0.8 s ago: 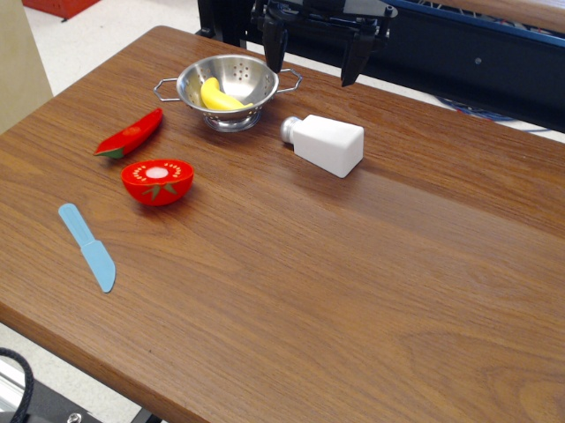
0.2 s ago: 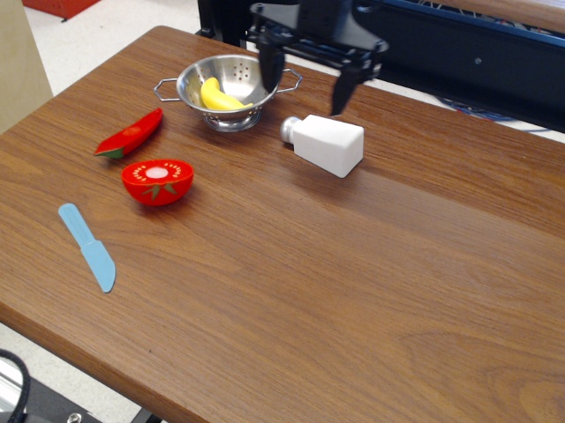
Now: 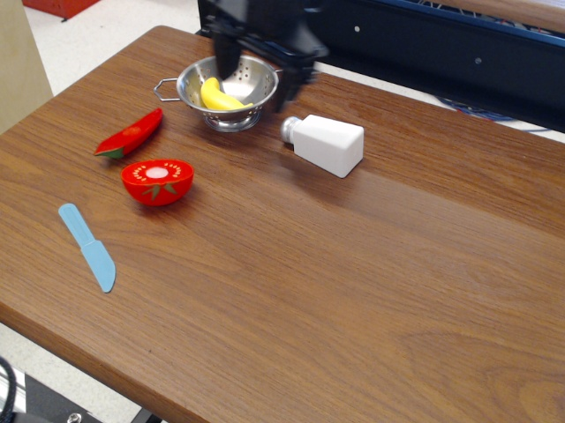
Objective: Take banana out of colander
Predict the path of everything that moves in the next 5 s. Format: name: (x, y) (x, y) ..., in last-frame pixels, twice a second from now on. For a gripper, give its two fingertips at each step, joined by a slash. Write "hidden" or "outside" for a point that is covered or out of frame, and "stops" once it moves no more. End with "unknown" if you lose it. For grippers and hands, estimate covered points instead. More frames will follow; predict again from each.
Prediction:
yellow toy banana: (222, 98) (222, 98) (222, 98) (222, 98) (222, 98) (222, 98) (231, 97) (243, 71) (245, 45) (251, 86) (270, 156)
black robot gripper: (226, 78)/(279, 111) (229, 57)/(244, 89) (234, 48)/(220, 79) (241, 58)/(214, 87) (247, 69)/(207, 95) (248, 90)/(214, 111) (244, 95)/(226, 110) (247, 73)/(237, 87) (246, 51)/(237, 65) (252, 92)/(241, 107) (272, 160)/(260, 176)

